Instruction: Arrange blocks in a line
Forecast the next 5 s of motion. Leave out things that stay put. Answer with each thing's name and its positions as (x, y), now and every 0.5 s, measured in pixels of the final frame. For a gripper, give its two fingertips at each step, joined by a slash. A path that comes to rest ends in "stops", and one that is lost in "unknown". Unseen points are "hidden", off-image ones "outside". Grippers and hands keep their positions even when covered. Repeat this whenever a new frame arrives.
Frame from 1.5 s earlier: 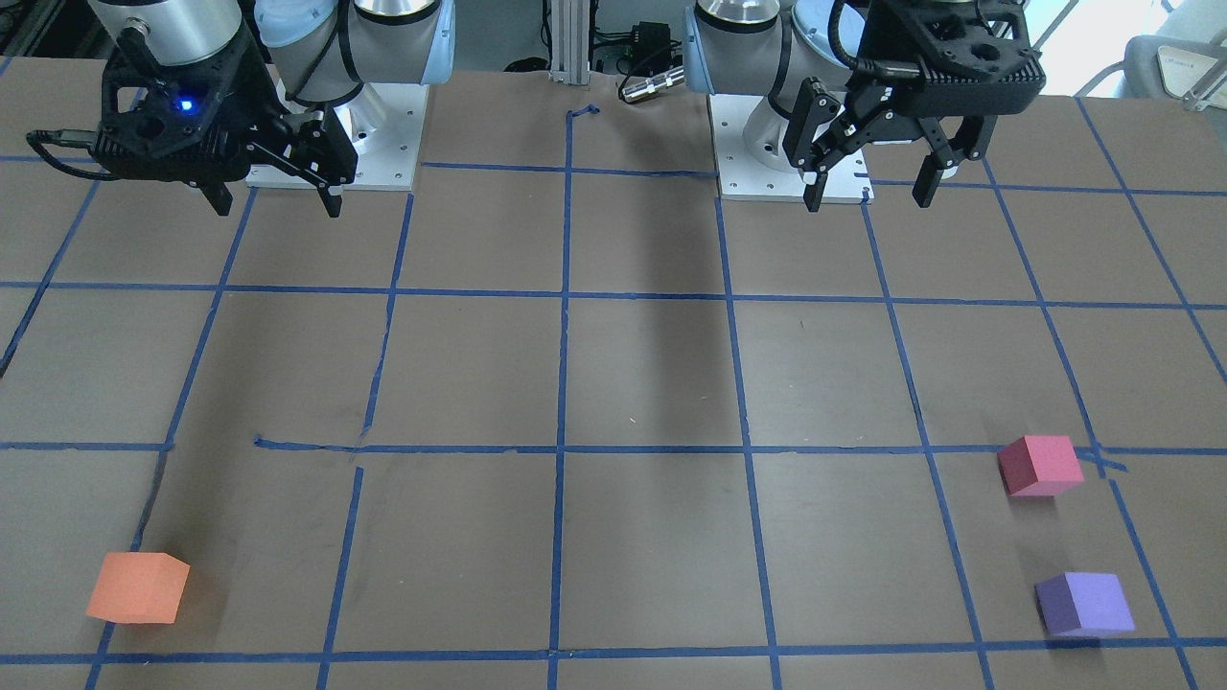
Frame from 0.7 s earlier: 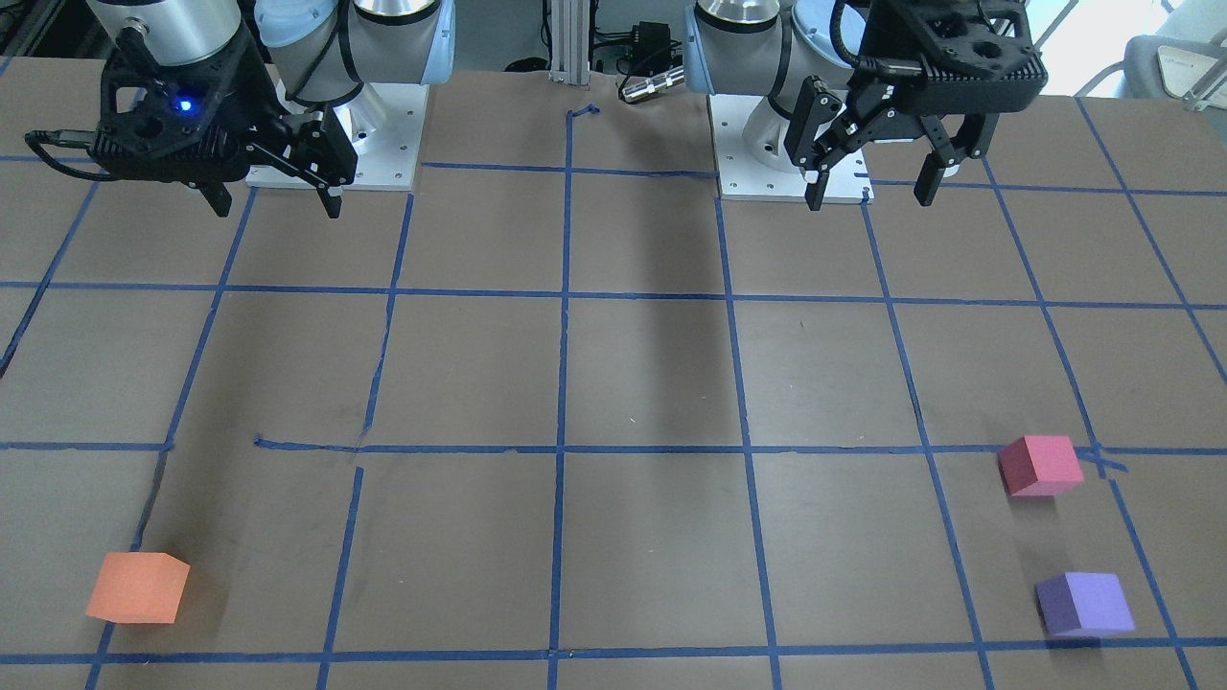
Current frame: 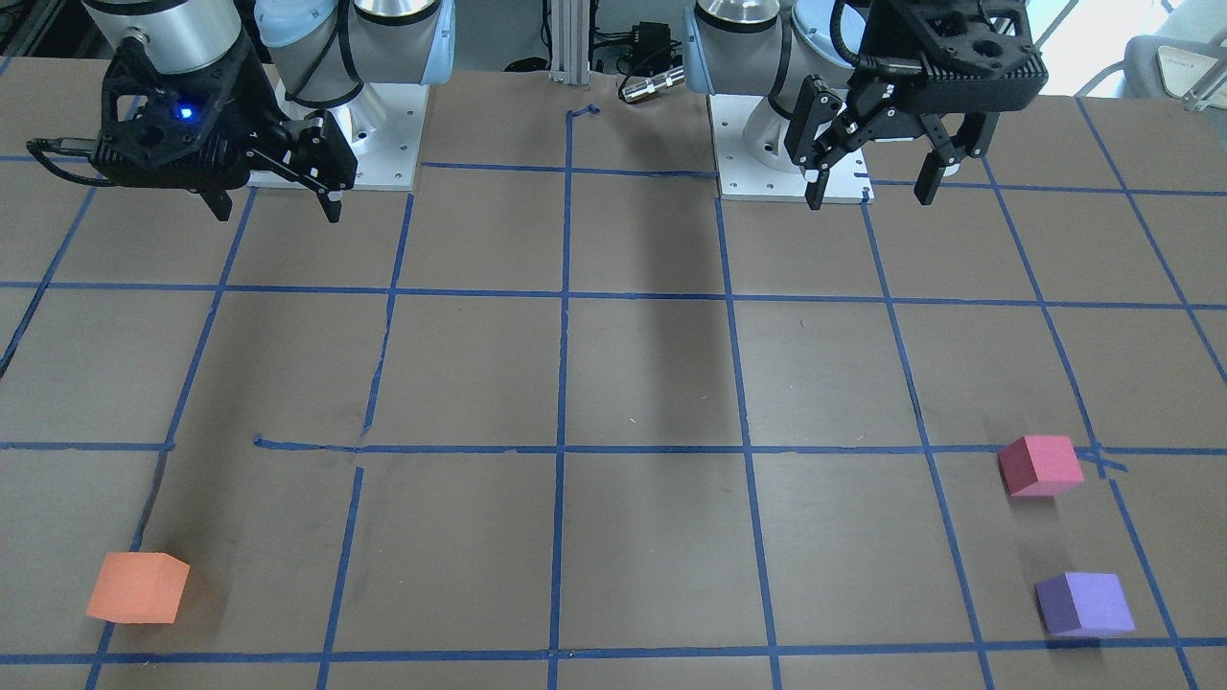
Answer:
robot's right gripper: (332, 215)/(232, 214) (325, 225)/(225, 225) (325, 227)/(225, 226) (325, 229)/(226, 228) (323, 232)/(223, 231) (323, 233)/(222, 233) (319, 246)/(217, 246) (313, 257)/(210, 257) (226, 358)/(120, 355) (141, 543)/(36, 540) (132, 600)/(39, 596)

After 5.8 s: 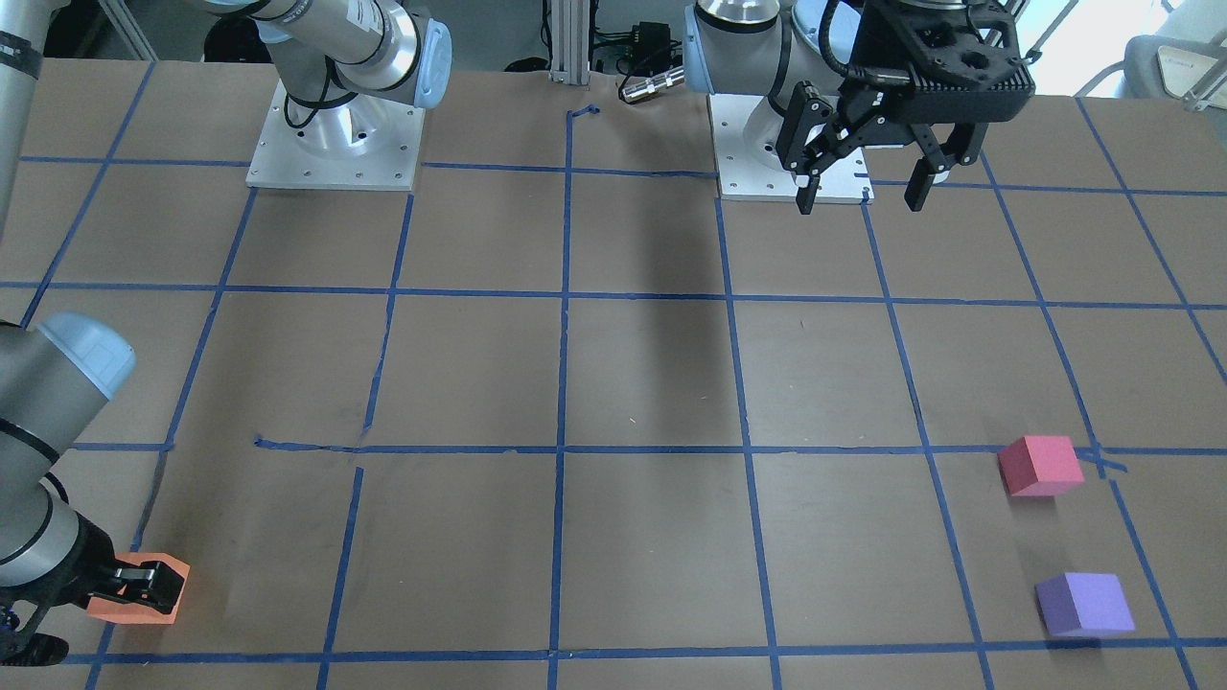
orange block: (138, 588) (258, 583) (377, 577) (497, 571) (539, 560) (580, 548) (604, 540) stops
robot's left gripper: (905, 207)/(807, 210) (907, 205)/(808, 208) (910, 203)/(811, 206) (915, 200)/(815, 204) (929, 216)/(827, 220) (908, 234)/(812, 239) (891, 269)/(800, 274) (866, 349)/(788, 354) (812, 423)/(734, 431) (771, 464)/(692, 459) (727, 501)/(648, 493)
robot's right gripper: (171, 601)/(101, 598) (166, 595)/(114, 594) (315, 593)/(261, 590) (518, 564)/(469, 565) (591, 548)/(545, 549) (614, 536)/(570, 536) (637, 533)/(578, 534) (631, 507)/(549, 508) (490, 447)/(393, 449) (397, 343)/(298, 341) (378, 284)/(277, 278)

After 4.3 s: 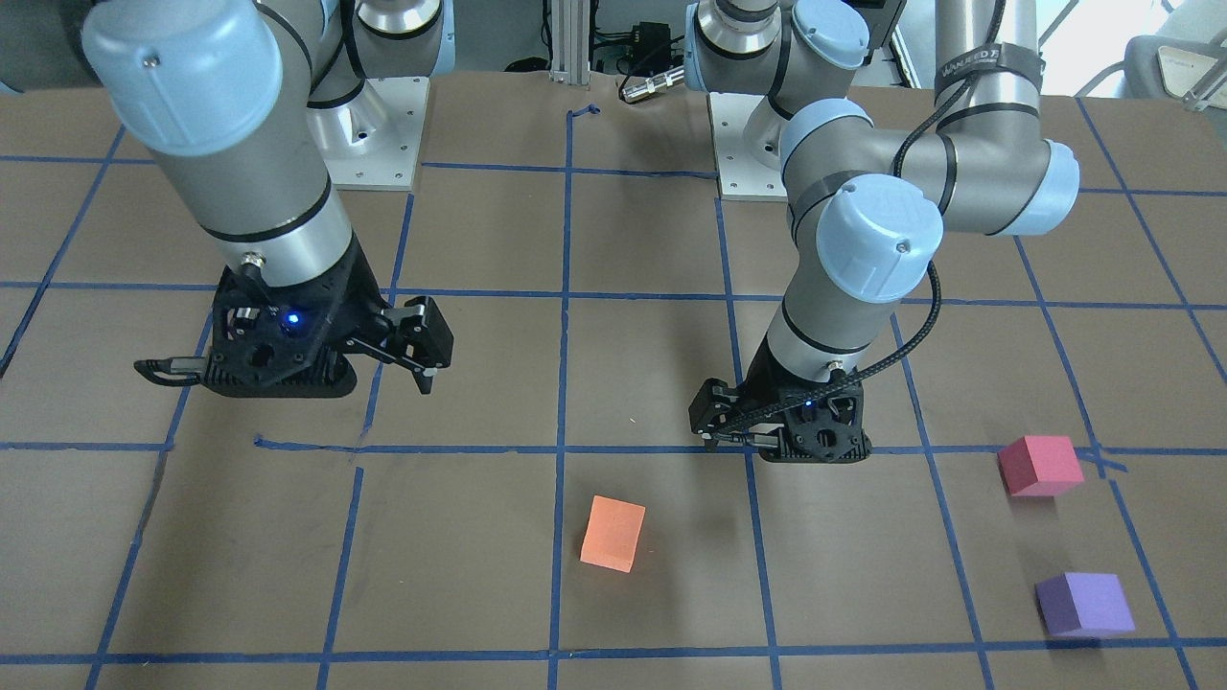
orange block: (612, 535) (612, 535) (612, 535) (612, 535) (612, 537) (612, 539) (693, 539) (857, 537) (1020, 535) (1050, 533) (1079, 532)
robot's left gripper: (789, 444)/(710, 443) (745, 487)/(664, 480) (707, 510)/(629, 500) (664, 541)/(586, 527) (650, 547)/(575, 532) (639, 548)/(579, 535) (653, 548)/(611, 540) (811, 560)/(766, 563) (1023, 544)/(977, 547) (1132, 530)/(1087, 531) (1122, 540)/(1077, 537)
robot's right gripper: (426, 385)/(326, 386) (379, 311)/(278, 306) (383, 249)/(282, 247) (366, 229)/(265, 232) (355, 217)/(252, 219) (356, 213)/(252, 216) (359, 214)/(255, 217) (359, 215)/(256, 218) (361, 215)/(257, 219) stops

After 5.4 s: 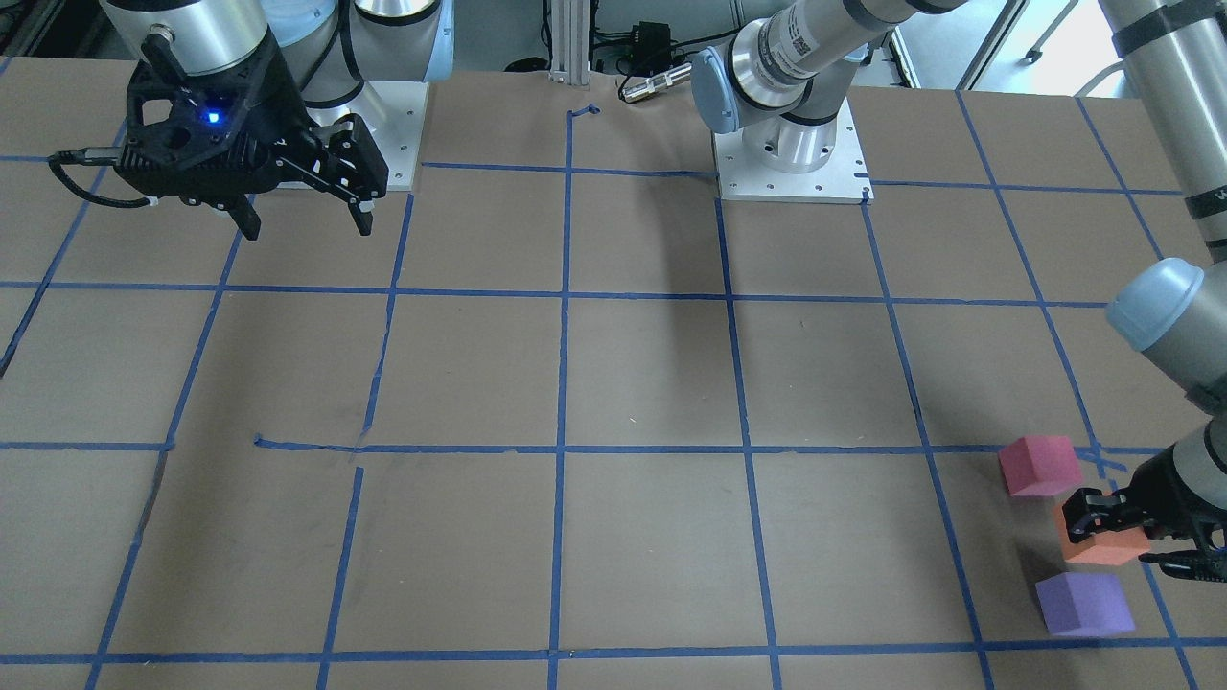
orange block: (1100, 531) (1091, 528) (1082, 525) (1073, 523) (1066, 523) stops
robot's left gripper: (1116, 540)/(1072, 537) (1107, 536)/(1065, 534) (1103, 534)/(1063, 535) (1084, 531)/(1046, 531) (1075, 535)/(1037, 533) (1070, 534)/(1033, 533) (1064, 535)/(1026, 533) (1084, 537)/(1017, 532) (1114, 543)/(1038, 534) (1159, 526)/(1070, 516) (1099, 407)/(1007, 404)
robot's right gripper: (364, 228)/(261, 232) (362, 229)/(259, 232) (360, 218)/(256, 220) (362, 204)/(257, 207) (357, 193)/(252, 196) (359, 204)/(255, 207) (355, 202)/(250, 205) (352, 199)/(247, 202) (326, 208)/(222, 208) (295, 221)/(192, 216) (296, 231)/(195, 227)

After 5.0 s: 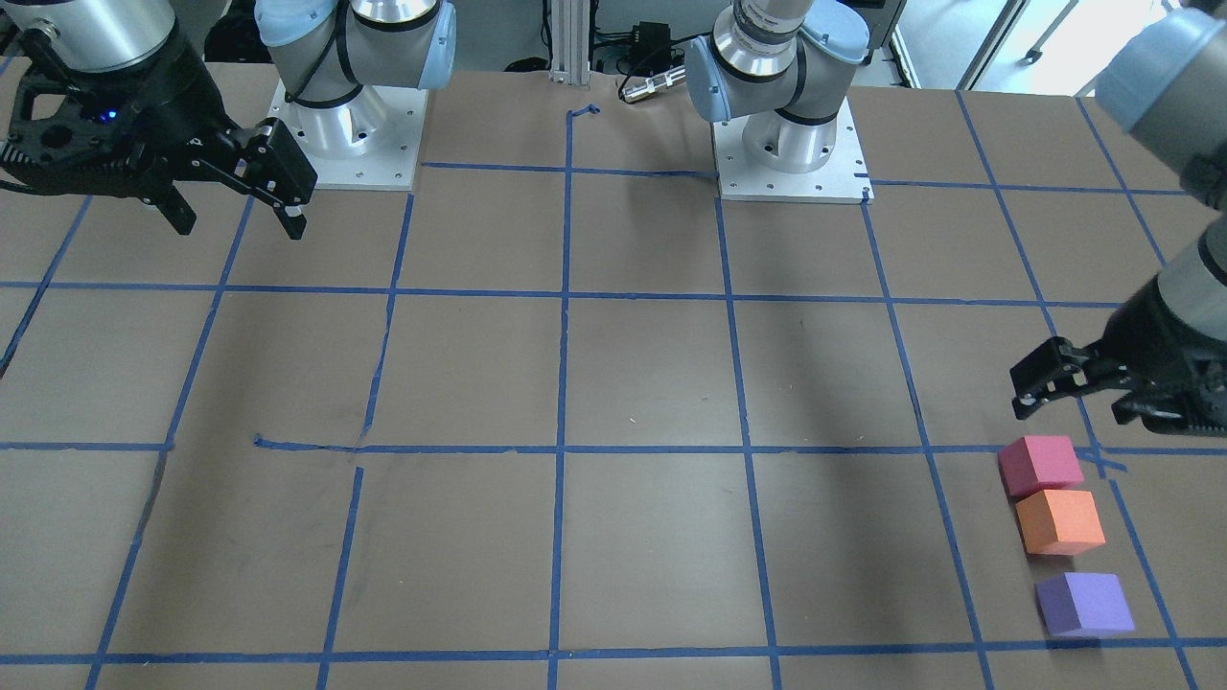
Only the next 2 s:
robot's left gripper: (1110, 419)/(1018, 415) (926, 302)/(829, 306) (844, 241)/(742, 235) (839, 230)/(739, 224) (854, 223)/(754, 219)
robot's right gripper: (296, 231)/(195, 227) (295, 231)/(193, 227) (298, 242)/(197, 237) (303, 225)/(202, 222) (320, 218)/(218, 217)

